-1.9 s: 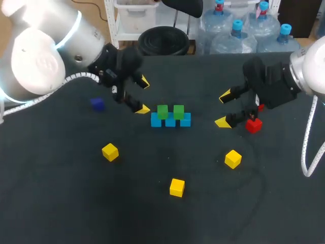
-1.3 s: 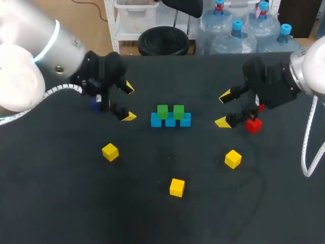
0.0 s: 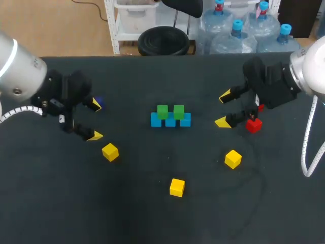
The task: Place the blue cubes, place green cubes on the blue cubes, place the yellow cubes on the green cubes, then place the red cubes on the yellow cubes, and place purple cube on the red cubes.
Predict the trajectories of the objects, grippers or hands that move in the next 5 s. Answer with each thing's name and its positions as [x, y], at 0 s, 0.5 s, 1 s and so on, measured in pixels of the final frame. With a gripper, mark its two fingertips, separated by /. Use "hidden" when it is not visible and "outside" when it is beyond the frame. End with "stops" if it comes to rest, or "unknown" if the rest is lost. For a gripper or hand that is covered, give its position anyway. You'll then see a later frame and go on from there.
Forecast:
yellow cube: [177, 188] [177, 188] [177, 188] [177, 188] [177, 188] [177, 188] [177, 188] [177, 188] [177, 188] [177, 186] [170, 167]
robot's left gripper: [98, 109]/[99, 136] [100, 110]/[100, 136] [121, 119]/[120, 146] [138, 134]/[137, 163] [159, 153]/[153, 183] [167, 158]/[158, 188] [172, 168]/[163, 198] [178, 172]/[169, 202] [178, 174]/[172, 196] [179, 178]/[176, 191] [175, 167]/[173, 177]

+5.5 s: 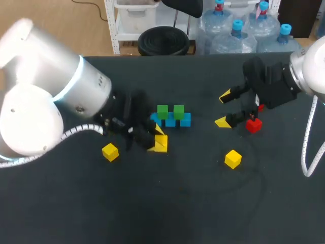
yellow cube: [161, 143] [157, 114] [164, 103] [170, 99] [172, 99] [171, 100] stops
robot's left gripper: [161, 137]/[161, 147] [157, 108]/[156, 117] [165, 95]/[164, 104] [171, 93]/[170, 101] [172, 93]/[171, 101] [171, 94]/[171, 102] [171, 95]/[171, 103] stops

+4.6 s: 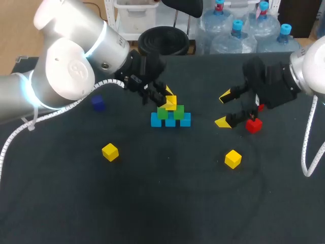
robot's left gripper: [171, 97]/[171, 104] [170, 97]/[170, 105] [170, 97]/[170, 105] [170, 97]/[170, 105] [171, 97]/[170, 105] [171, 97]/[171, 105] [170, 97]/[170, 107] [170, 97]/[170, 105] [170, 92]/[170, 109] [165, 85]/[165, 108] [144, 98]/[142, 123]

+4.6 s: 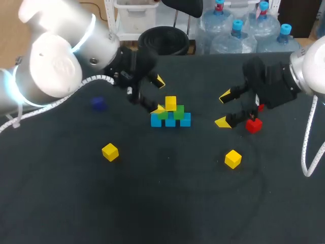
yellow cube: [110, 152] [110, 152] [110, 152] [110, 152] [110, 152] [110, 152] [111, 151] [113, 145] [119, 128] [131, 113] [145, 104]
robot's left gripper: [162, 86]/[162, 110] [139, 100]/[136, 126] [121, 114]/[108, 139] [111, 125]/[93, 149] [115, 135]/[93, 158] [120, 138]/[100, 160] [120, 141]/[105, 157] [116, 142]/[109, 149] [122, 122]/[117, 130] [133, 105]/[130, 114] [147, 98]/[145, 106]

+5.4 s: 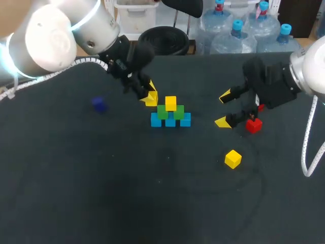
yellow cube: [151, 99] [153, 100] [155, 101] [157, 101] stops
robot's left gripper: [153, 93]/[151, 100] [156, 95]/[155, 102] [157, 95]/[156, 102] [158, 95]/[157, 102] [160, 96]/[159, 103] [159, 97]/[158, 103] [160, 96]/[159, 103] [160, 97]/[159, 103] [160, 97]/[159, 104] [161, 95]/[159, 106] [162, 90]/[159, 109]

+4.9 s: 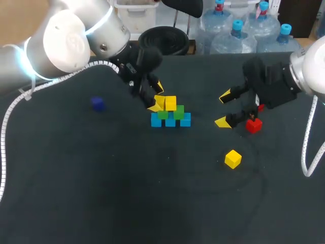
robot's left gripper: [161, 92]/[159, 108] [163, 83]/[158, 104] [148, 80]/[145, 96] [144, 98]/[144, 98] [145, 102]/[145, 102] [149, 103]/[149, 103] [150, 103]/[150, 103] [151, 104]/[151, 104] [150, 103]/[150, 103] [149, 97]/[149, 98] [140, 94]/[140, 94]

